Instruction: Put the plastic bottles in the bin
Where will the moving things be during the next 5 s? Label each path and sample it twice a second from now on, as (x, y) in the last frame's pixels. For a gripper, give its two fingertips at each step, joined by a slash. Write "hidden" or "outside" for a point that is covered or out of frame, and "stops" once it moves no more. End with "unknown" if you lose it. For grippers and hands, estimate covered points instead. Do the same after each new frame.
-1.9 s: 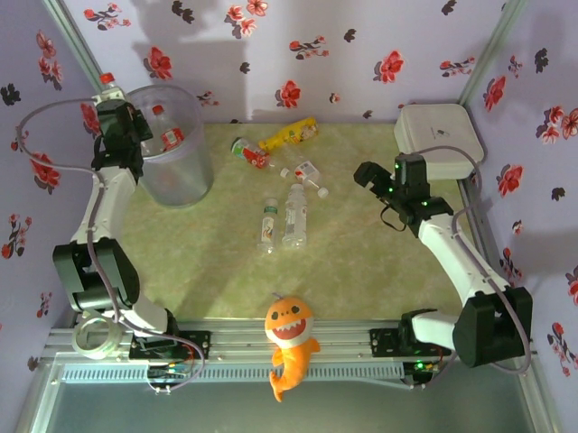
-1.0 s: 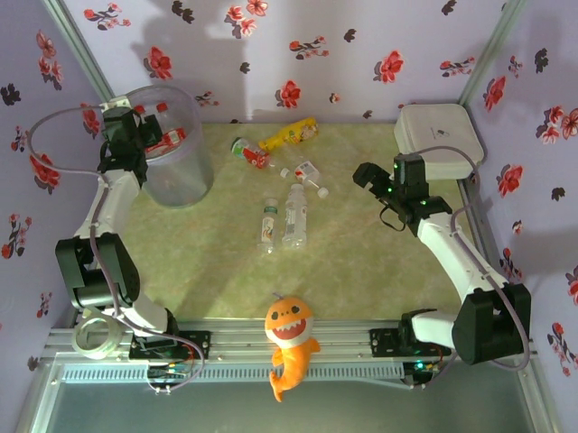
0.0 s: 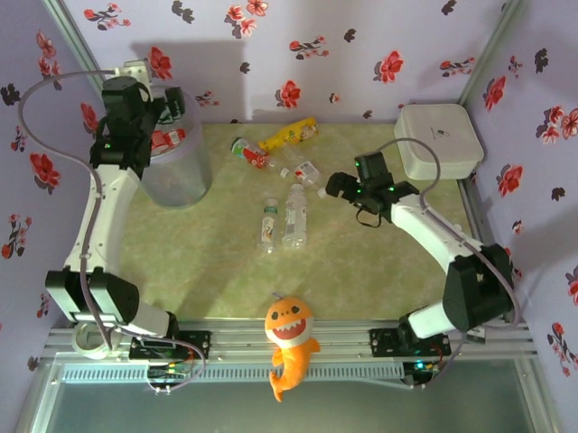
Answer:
clear bottle with red and white label: (303, 169) (303, 168) (303, 168) (303, 167) (303, 166) (309, 158) (287, 167) (286, 169) (285, 169) (276, 147) (222, 91)
robot's left gripper: (136, 96)/(172, 91) (197, 146)/(227, 145) (226, 188)/(252, 184) (230, 190)/(256, 183) (232, 189)/(259, 181) (252, 183)/(273, 171) (275, 173)/(287, 156) (281, 160)/(290, 148) (282, 159)/(288, 150) (278, 139)/(287, 133) (210, 72)/(221, 65)
robot's right gripper: (334, 187)/(361, 198) (319, 185)/(347, 191) (310, 187)/(332, 187) (302, 188)/(326, 187) (305, 186)/(323, 185) (311, 182)/(326, 181) (290, 191)/(304, 189) (288, 195)/(301, 193) (284, 194)/(310, 189) (325, 171)/(351, 175) (331, 173)/(356, 178)

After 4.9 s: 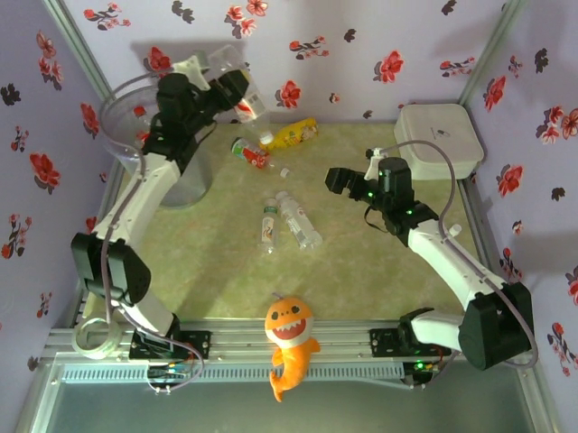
clear bottle with red and white label: (241, 93) (146, 83) (145, 115) (146, 136) (147, 142) (146, 146) (146, 146) hidden (146, 149) stops
clear bottle with white label: (299, 221) (299, 221) (299, 221) (299, 221) (299, 221) (299, 221) (299, 221) (297, 220) (295, 219) (298, 208) (303, 190)
robot's left gripper: (235, 80)/(244, 74) (132, 72)/(144, 63) (133, 112)/(144, 102) (149, 127)/(160, 119) (151, 128)/(171, 114) (151, 131)/(176, 115) (138, 112)/(167, 97) (159, 120)/(191, 109) (205, 150)/(234, 143) (232, 167)/(257, 157) (252, 165)/(272, 152)
robot's right gripper: (330, 173)/(356, 178) (330, 175)/(355, 180) (330, 177)/(356, 182) (328, 179)/(354, 185) (326, 181)/(352, 186) (323, 182)/(351, 186) (305, 218)/(333, 214) (296, 232)/(325, 225) (297, 240)/(323, 233) (302, 237)/(323, 232) (309, 214)/(329, 211)

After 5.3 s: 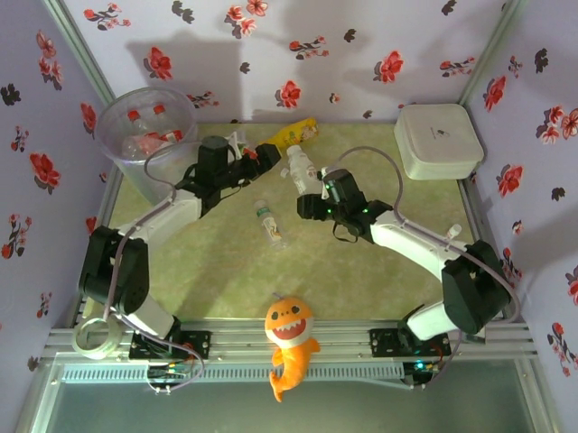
clear bottle with white label: (306, 180) (303, 179) (300, 178) (285, 169) (223, 123) (161, 78) (161, 92) (161, 107) (161, 120) (162, 122) (163, 124)
robot's left gripper: (263, 167)/(281, 154) (282, 173)/(297, 159) (284, 169)/(294, 161) (286, 161)/(295, 153) (262, 121)/(272, 114) (140, 62)/(152, 53) (93, 87)/(106, 72) (127, 102)/(141, 91) (140, 112)/(154, 102) (141, 120)/(163, 104) (137, 117)/(165, 102)
robot's right gripper: (302, 203)/(322, 202) (288, 205)/(306, 203) (285, 204)/(306, 201) (294, 193)/(321, 189) (325, 184)/(354, 184) (324, 191)/(353, 192) (323, 193)/(352, 193) (322, 198)/(351, 198) (311, 201)/(342, 197) (307, 203)/(338, 197) (291, 213)/(321, 206)

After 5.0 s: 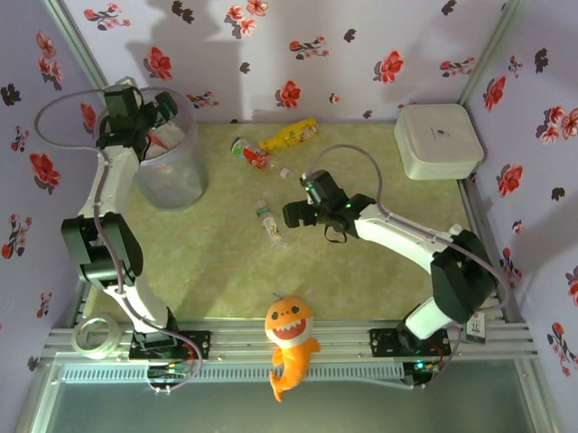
clear bottle with red and white label: (146, 149) (145, 149) (141, 149) (137, 148) stops
clear bottle with white label: (163, 124) (166, 125) (172, 125) stops
small bottle with green band: (271, 226) (271, 226) (273, 226) (272, 225) (272, 221) (287, 197) (292, 180) (285, 176) (285, 174) (222, 142) (159, 109)
robot's left gripper: (137, 117)/(165, 101) (119, 103)/(152, 89) (124, 105)/(153, 89) (133, 111)/(159, 95) (128, 83)/(152, 66) (155, 89)/(180, 74) (256, 145)/(277, 134) (274, 152)/(286, 143) (274, 149)/(282, 143) (212, 74)/(222, 68) (104, 56)/(119, 48)
robot's right gripper: (291, 213)/(320, 206) (266, 233)/(294, 222) (269, 240)/(296, 231) (273, 239)/(296, 231) (274, 234)/(293, 228) (292, 214)/(310, 210) (294, 198)/(310, 192) (286, 192)/(302, 186) (281, 194)/(309, 184) (302, 182)/(332, 174) (306, 192)/(336, 185)

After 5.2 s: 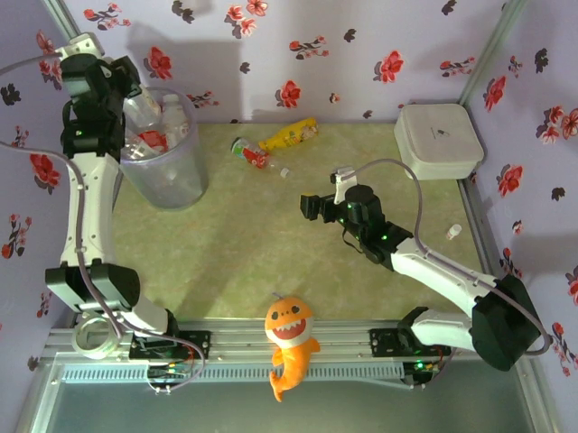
clear bottle with white label: (175, 127) (176, 129) (180, 136) (182, 142) stops
small bottle with green band: (134, 97) (149, 129) (155, 137) (161, 144) (166, 147) (168, 148) hidden (168, 148) stops
robot's left gripper: (107, 69)/(122, 62) (129, 101)/(142, 95) (141, 121)/(153, 115) (143, 132)/(162, 123) (136, 114)/(164, 103) (155, 105)/(185, 96) (202, 145)/(229, 139) (222, 177)/(244, 167) (223, 175)/(244, 163) stops
robot's right gripper: (306, 194)/(337, 187) (308, 195)/(338, 188) (308, 196)/(338, 190) (308, 196)/(338, 190) (307, 198)/(337, 191) (320, 190)/(351, 185) (314, 169)/(340, 160) (288, 169)/(308, 159) (274, 171)/(293, 163) (272, 176)/(286, 168) (278, 177)/(285, 173)

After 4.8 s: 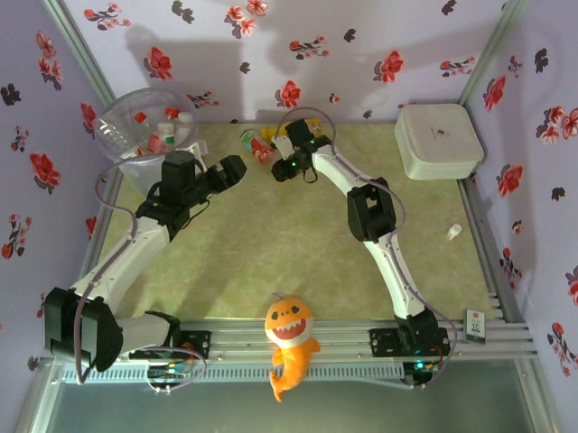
bottle with red and green label: (262, 152) (267, 155) (269, 155) (265, 167) (265, 167) (252, 147) (186, 93) (108, 88) (120, 121) (140, 139) (147, 145)
robot's left gripper: (222, 174)/(242, 162) (222, 174)/(242, 162) (232, 167)/(251, 151) (243, 160)/(260, 145) (249, 154)/(258, 145) (246, 132)/(255, 124) (169, 66)/(180, 57) (59, 70)/(76, 57) (90, 98)/(108, 90) (121, 121)/(137, 116) (126, 125)/(143, 120)
robot's right gripper: (277, 176)/(285, 171) (283, 184)/(290, 180) (287, 185)/(293, 182) (281, 202)/(287, 197) (278, 206)/(291, 196) (298, 191)/(323, 181) (323, 183)/(351, 180) (322, 187)/(349, 184) (321, 189)/(349, 186) (321, 190)/(349, 187) (320, 184)/(348, 179)

